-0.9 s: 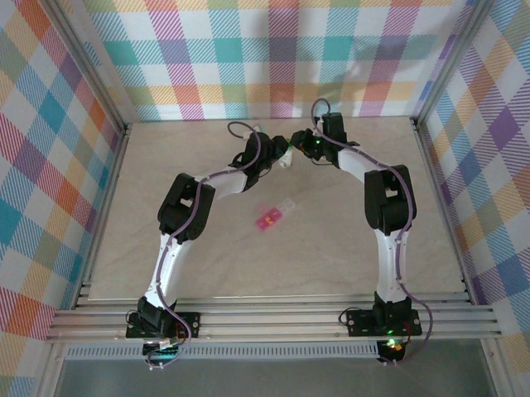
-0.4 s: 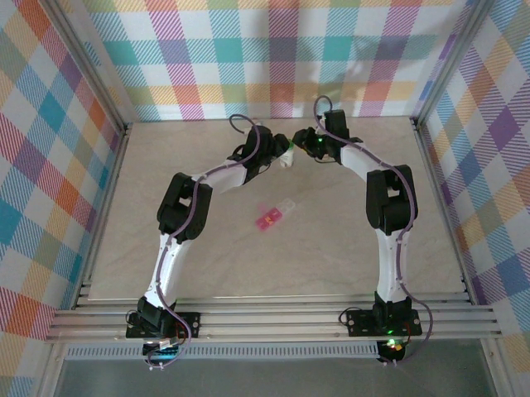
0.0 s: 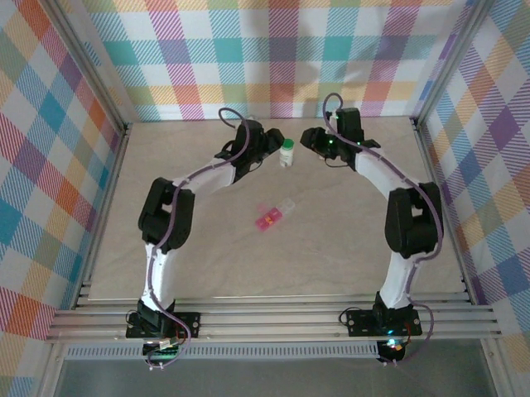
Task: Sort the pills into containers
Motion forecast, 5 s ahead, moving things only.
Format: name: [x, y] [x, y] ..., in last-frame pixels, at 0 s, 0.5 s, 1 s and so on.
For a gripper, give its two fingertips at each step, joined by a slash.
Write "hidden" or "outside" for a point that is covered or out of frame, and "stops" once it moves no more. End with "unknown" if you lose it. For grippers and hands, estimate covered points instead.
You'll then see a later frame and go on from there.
pink and clear pill organizer: [274, 214] [274, 214] [274, 214] [274, 214] [277, 212] [279, 212] [282, 212] [285, 213] [284, 211] stops
robot's left gripper: [268, 144]/[279, 137] [241, 184]/[254, 179] [236, 207]/[247, 203] [244, 213]/[255, 209] [257, 214]/[267, 212] [262, 214]/[272, 212] [268, 210]/[277, 209] [272, 214]/[281, 213] [273, 215]/[281, 214] [275, 212]/[281, 211] [266, 189]/[273, 189]
robot's right gripper: [303, 139]/[310, 143] [289, 186]/[300, 188] [286, 211]/[297, 212] [283, 212]/[293, 214] [281, 211]/[290, 213] [282, 208]/[291, 210] [283, 201]/[294, 204] [284, 204]/[293, 207] [286, 212]/[291, 215] [284, 212]/[287, 213] [294, 199]/[301, 202]

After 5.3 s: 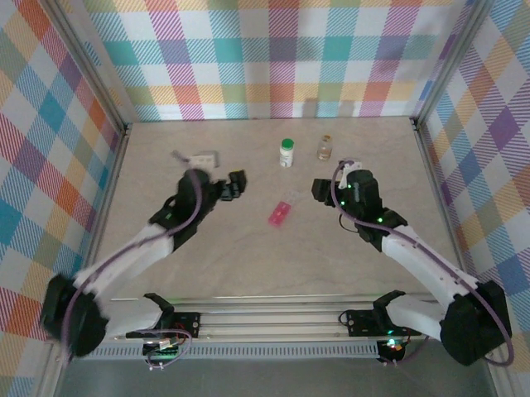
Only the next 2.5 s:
robot's left gripper: [214, 171]/[240, 171] [135, 225]/[164, 211] [162, 202]/[190, 197] [165, 199]/[193, 195] stops
robot's right gripper: [316, 182]/[334, 182] [342, 194]/[372, 193] [368, 190]/[396, 197] [349, 190]/[375, 189] stops

